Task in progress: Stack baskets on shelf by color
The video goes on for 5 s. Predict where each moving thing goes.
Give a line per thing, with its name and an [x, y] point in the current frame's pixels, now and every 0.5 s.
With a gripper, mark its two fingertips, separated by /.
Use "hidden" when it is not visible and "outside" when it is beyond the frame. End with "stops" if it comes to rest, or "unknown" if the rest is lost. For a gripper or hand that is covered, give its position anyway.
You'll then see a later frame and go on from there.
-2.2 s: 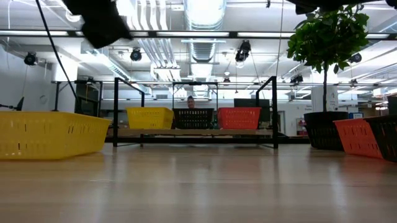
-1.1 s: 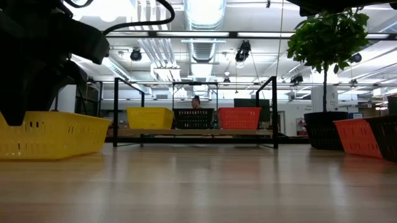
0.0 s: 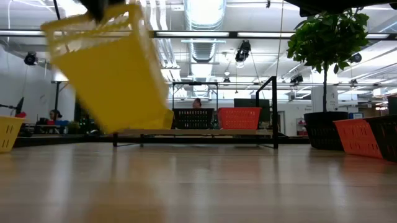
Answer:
yellow plastic basket: [109, 68] [172, 31] [166, 69] [163, 81] [159, 91] [158, 95] [156, 96] [155, 97] [153, 101] [152, 101] [151, 111]
robot's left gripper: [100, 17]/[99, 17] [161, 11]/[161, 11] [162, 58]/[162, 58] [160, 69]/[160, 69] [157, 79]/[157, 79] [156, 84]/[156, 84] [155, 84]/[155, 84] [154, 86]/[154, 86] [152, 91]/[152, 91] [152, 91]/[151, 91] [148, 92]/[148, 93]
robot's right gripper: outside outside outside [276, 0]/[276, 0] stops

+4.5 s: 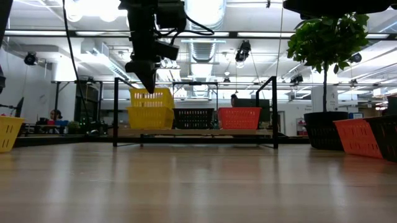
yellow plastic basket: [152, 101] [151, 111] [151, 115] stops
black plastic basket: [386, 138] [386, 138] [386, 138] [386, 138] [386, 138] [386, 138] [386, 138] [384, 138] [380, 138] [324, 79] [268, 43]
robot's left gripper: [152, 91]/[151, 91] [148, 92]/[148, 93] [158, 65]/[157, 66] [176, 2]/[175, 1] [165, 3]/[164, 3] [165, 2]/[164, 1] outside outside outside outside outside
robot's right gripper: [277, 1]/[277, 1] [277, 1]/[277, 1] [276, 2]/[276, 2] [277, 13]/[277, 13] [292, 4]/[292, 5] outside outside outside outside outside [247, 25]/[247, 25]

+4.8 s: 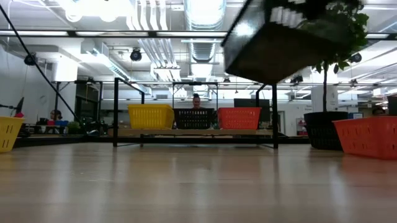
black plastic basket: [283, 36] [245, 53] [206, 71] [192, 84] [192, 96] [193, 105] [193, 107] [193, 110] [193, 110] [193, 114] [194, 116]
robot's right gripper: [295, 12]/[295, 12] [218, 47]/[218, 47] [199, 72]/[199, 72] [188, 86]/[188, 86] [191, 98]/[191, 98] [191, 102]/[191, 102] [191, 102]/[191, 101] [190, 89]/[191, 89] [184, 93]/[184, 93] [181, 96]/[181, 96] [168, 62]/[168, 62]

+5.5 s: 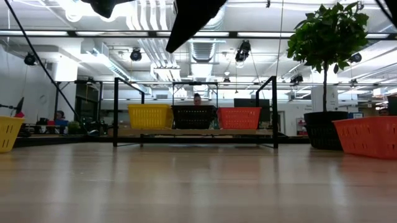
yellow plastic basket: [7, 134] [7, 134] [7, 134] [7, 134] [7, 134] [8, 134] [9, 134] [12, 126] [17, 107] [56, 69] [138, 48]
robot's left gripper: outside [143, 1]/outside [140, 18]/[139, 14] [46, 71]/[45, 68] outside outside outside outside outside [35, 36]/[35, 36] [127, 31]/[127, 31]
robot's right gripper: [167, 47]/[167, 47] [178, 17]/[178, 17] [218, 19]/[218, 19] [224, 14]/[224, 14] [225, 17]/[225, 17] [225, 20]/[225, 20] [226, 23]/[226, 23] [226, 23]/[226, 23] [226, 23]/[226, 23] [227, 35]/[227, 35] [238, 46]/[238, 46]

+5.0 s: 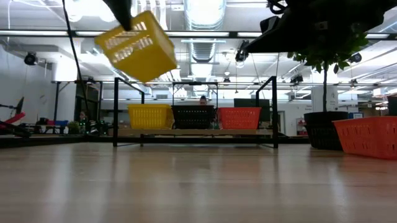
yellow plastic basket: [138, 48] [148, 69] [154, 86] [151, 95] [152, 98] [154, 99] [153, 106] [153, 113] stops
robot's left gripper: [127, 31]/[127, 31] [149, 60]/[149, 60] [150, 78]/[150, 78] [149, 85]/[149, 85] [151, 89]/[151, 89] [152, 90]/[152, 90] [153, 89]/[151, 91] [160, 74]/[158, 75] [187, 14]/[183, 12] outside outside
robot's right gripper: [238, 46]/[238, 46] [252, 42]/[252, 42] [254, 45]/[254, 45] [254, 45]/[254, 45] [254, 45]/[254, 45] [254, 46]/[254, 46] [254, 47]/[254, 47] [255, 47]/[255, 47] [255, 47]/[255, 47] [269, 40]/[265, 46] [305, 49]/[307, 55]

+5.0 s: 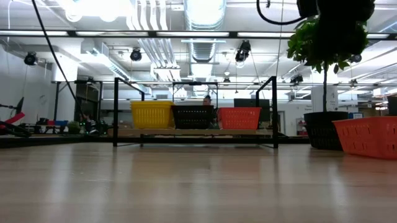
red plastic basket: [370, 137] [370, 137] [370, 137] [369, 137] [364, 133] [346, 123] [298, 106] [249, 88] [224, 82] [232, 90] [235, 96]
robot's left gripper: outside [156, 6]/[155, 5] [152, 10]/[151, 9] [152, 11]/[151, 10] [152, 11]/[151, 10] [152, 11]/[151, 11] [151, 12]/[151, 11] [150, 15]/[149, 15] stops
robot's right gripper: [305, 49]/[307, 55] [337, 80]/[342, 80] [345, 103]/[355, 101] [348, 128]/[357, 122] [361, 134]/[365, 131] [366, 109]/[366, 109] [283, 40]/[283, 40] [236, 60]/[236, 60] [238, 81]/[238, 81] [245, 89]/[245, 89] [248, 95]/[248, 95]

